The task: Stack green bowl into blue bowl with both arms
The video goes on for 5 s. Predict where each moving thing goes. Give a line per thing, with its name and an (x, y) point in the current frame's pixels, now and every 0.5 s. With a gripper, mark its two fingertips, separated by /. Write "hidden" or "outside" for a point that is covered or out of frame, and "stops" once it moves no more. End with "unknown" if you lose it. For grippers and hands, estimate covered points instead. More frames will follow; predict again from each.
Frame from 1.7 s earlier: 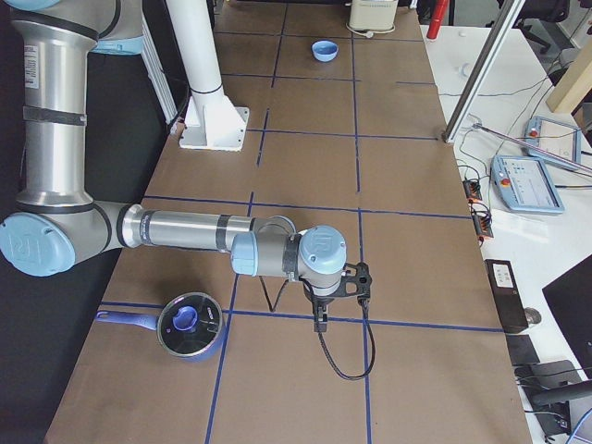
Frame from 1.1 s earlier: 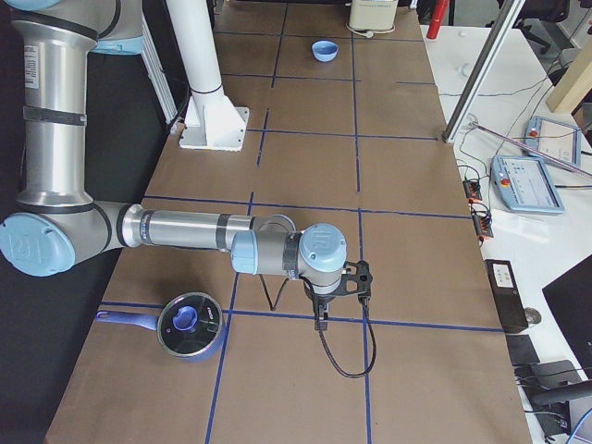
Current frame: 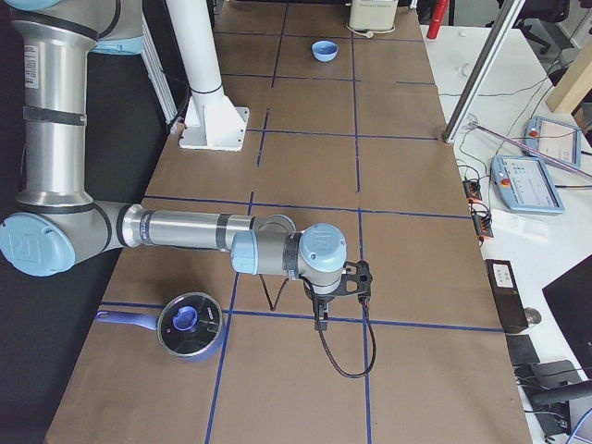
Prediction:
blue bowl: (325, 51) (325, 51) (325, 51) (325, 51) (325, 51) (325, 51) (326, 51) (328, 54) (329, 83) (327, 107) (325, 118)
robot's left gripper: outside/(330, 2) outside/(335, 3) (340, 9)/(337, 16) (331, 29)/(330, 35) (327, 42)/(327, 49) (326, 47)/(326, 51) (322, 51)/(322, 51) (325, 51)/(325, 51) (330, 80)/(330, 81) (323, 102)/(323, 102) (322, 116)/(322, 116)
robot's right gripper: (320, 287)/(320, 321) (327, 282)/(328, 316) (337, 274)/(340, 308) (335, 275)/(339, 309) stops

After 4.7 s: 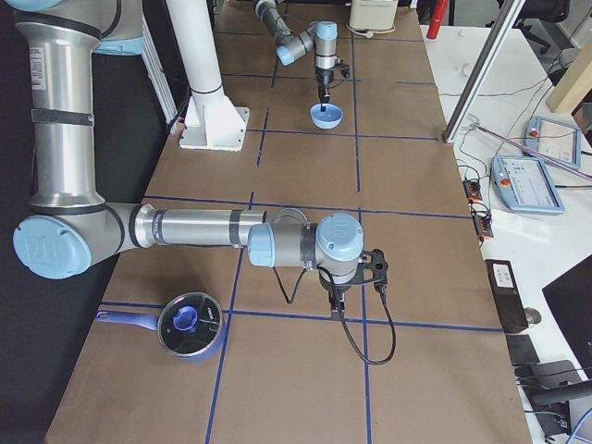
green bowl: (311, 250) (311, 250) (311, 250) (311, 250) (311, 250) (311, 249) (312, 249) (314, 246) (327, 223) (339, 201) (345, 156)
robot's left gripper: (322, 110)/(322, 110) (321, 118)/(322, 118) (319, 118)/(321, 121) (328, 93)/(333, 99) (322, 57)/(326, 63) (318, 38)/(321, 44) (318, 36)/(321, 42) (317, 37)/(321, 43) (317, 37)/(321, 44) (319, 37)/(322, 44) (324, 34)/(323, 43)
robot's right gripper: (333, 277)/(336, 310) (333, 277)/(335, 311) (333, 277)/(335, 311) (333, 275)/(336, 309) (329, 270)/(329, 302) (314, 256)/(312, 285) (310, 252)/(307, 279) (306, 255)/(302, 280) (305, 263)/(304, 270) (324, 234)/(324, 235) (348, 166)/(347, 167)

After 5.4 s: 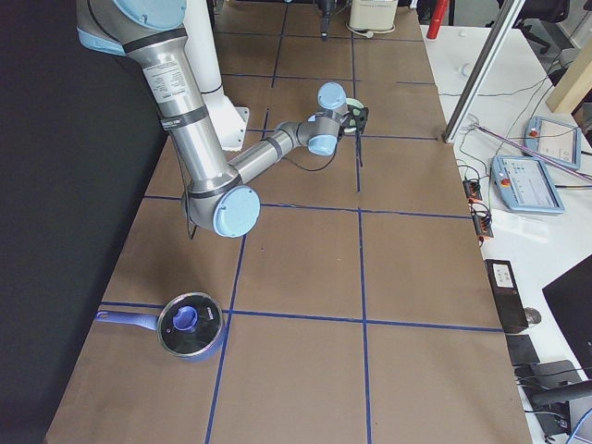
green bowl: (349, 114) (334, 111) (327, 114) (324, 121) hidden hidden hidden hidden (323, 124) stops
robot's left gripper: (324, 34)/(322, 43) (327, 28)/(326, 38) (329, 21)/(329, 32) (330, 19)/(329, 30) (332, 10)/(331, 20) outside/(333, 7) outside/(330, 0) outside/(323, 1) stops
robot's right gripper: (341, 133)/(341, 134) (325, 126)/(325, 127) (322, 126)/(321, 128) (324, 118)/(320, 134) (334, 122)/(330, 142) (353, 158)/(357, 179) (351, 222)/(360, 248) (336, 258)/(342, 288) (333, 275)/(335, 308) (326, 289)/(324, 324) (318, 292)/(315, 327)

